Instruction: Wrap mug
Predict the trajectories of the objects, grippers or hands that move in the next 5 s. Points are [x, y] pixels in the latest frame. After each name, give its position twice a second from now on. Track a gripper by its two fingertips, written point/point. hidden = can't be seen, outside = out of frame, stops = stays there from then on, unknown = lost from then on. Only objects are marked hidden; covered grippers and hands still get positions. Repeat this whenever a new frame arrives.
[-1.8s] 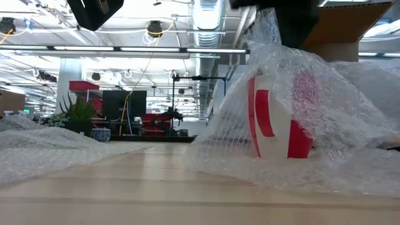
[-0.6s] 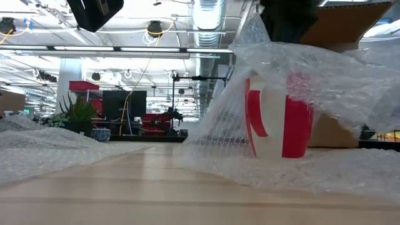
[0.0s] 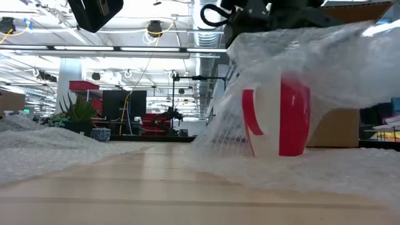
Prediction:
right gripper: [276, 100]/[284, 100] [276, 91]/[283, 91] [275, 89]/[283, 89] [276, 92]/[283, 92] [278, 90]/[285, 90] [280, 101]/[287, 101] [272, 63]/[278, 63] [279, 83]/[286, 83] [280, 81]/[288, 81] [279, 74]/[286, 74] [275, 78]/[282, 78]

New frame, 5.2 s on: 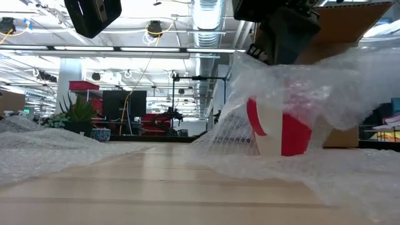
right gripper: [273, 83]/[279, 83] [273, 86]/[280, 86] [274, 90]/[282, 90] [276, 96]/[284, 96] [276, 109]/[284, 109] [278, 89]/[286, 89] [278, 95]/[286, 95] [280, 95]/[288, 95] [283, 95]/[291, 95] [283, 98]/[290, 98] [297, 69]/[304, 69]

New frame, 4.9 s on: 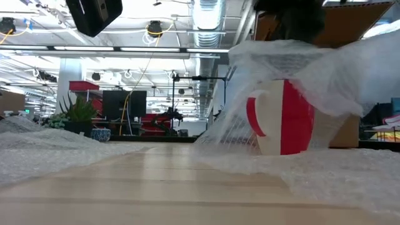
bubble wrap sheet: [302, 122] [302, 122] [302, 122] [302, 122] [302, 122] [302, 107] [303, 95] [303, 83] [299, 79] [294, 80] [289, 91]
left gripper: outside outside outside outside outside [398, 111]/[392, 106] [344, 76]/[340, 72] [288, 39]/[284, 36] [252, 30]/[249, 27] [244, 32]/[240, 29] [243, 30]/[240, 28]
right gripper: [284, 70]/[291, 70] [331, 65]/[339, 67] [362, 63]/[371, 65] outside outside outside outside outside [350, 25]/[358, 28] [332, 28]/[339, 31] [286, 45]/[289, 48]

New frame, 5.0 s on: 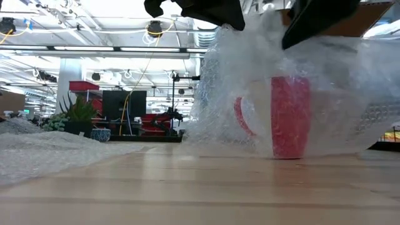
red and white mug: [273, 117] [274, 117] [272, 117] [272, 118] [273, 119] [271, 118] [272, 118] [277, 118] [286, 118] [286, 118] [283, 117]
bubble wrap sheet: [289, 92] [283, 93] [279, 94] [279, 96] [281, 99] [281, 94] [282, 94] [286, 96] [291, 97] [291, 97] [292, 106]
right gripper: [283, 46]/[286, 49] [283, 87]/[288, 88] [280, 106]/[287, 106] [279, 111]/[286, 111] [280, 116]/[287, 116] [277, 89]/[284, 89] [272, 70]/[276, 71] [275, 66]/[279, 67] [285, 71]/[290, 72] [269, 24]/[273, 25] [288, 109]/[294, 109]

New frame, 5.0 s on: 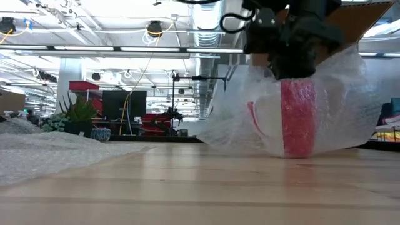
red and white mug: [283, 117] [286, 117] [286, 117] [277, 117] [278, 117] [273, 116] [273, 117] [276, 117] [275, 117] [272, 117] [271, 117]
bubble wrap sheet: [292, 106] [292, 107] [292, 107] [283, 104] [283, 104] [277, 104] [273, 103] [266, 108] [264, 110] [257, 110] [252, 108]
left gripper: outside outside [227, 23]/[222, 20] [251, 59]/[214, 107] [281, 53]/[244, 95] [275, 59]/[259, 72] [312, 41]/[294, 44] [292, 76]/[284, 75] [288, 78]/[278, 80] [267, 75]/[257, 79] [216, 76]/[209, 78]
right gripper: [288, 109]/[294, 109] [281, 59]/[284, 61] [380, 71]/[384, 71] [331, 77]/[336, 78] [323, 79]/[327, 79] [317, 77]/[323, 78] [316, 77]/[321, 78] [314, 77]/[319, 79] [299, 79]/[305, 81] [282, 84]/[288, 86] [282, 90]/[289, 91]

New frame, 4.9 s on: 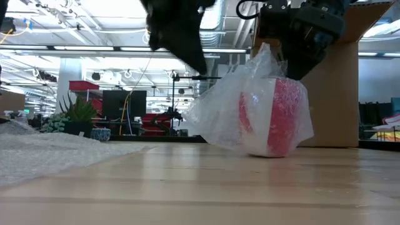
red and white mug: [271, 117] [270, 117] [269, 117] [263, 117] [261, 117] [261, 117] [259, 117] [260, 117] [262, 117] [261, 116] [269, 117]
bubble wrap sheet: [252, 108] [250, 109] [248, 109] [243, 110] [241, 112] [244, 113] [249, 115] [253, 116] [255, 116] [250, 116] [256, 117]
left gripper: [207, 75]/[204, 72] [253, 81]/[228, 100] [221, 92]/[211, 98] [194, 98]/[190, 99] [251, 88]/[217, 92] [267, 79]/[231, 90] [245, 91]/[226, 102] [245, 97]/[230, 105] [247, 92]/[233, 100] [249, 89]/[234, 97] [245, 82]/[234, 91]
right gripper: [284, 89]/[291, 89] [275, 97]/[281, 98] [272, 73]/[277, 74] [266, 86]/[272, 87] [264, 102]/[271, 102] [266, 103]/[273, 103] [265, 103]/[272, 103] [260, 83]/[266, 84] [251, 50]/[256, 51] [254, 79]/[261, 81] [260, 98]/[267, 99]

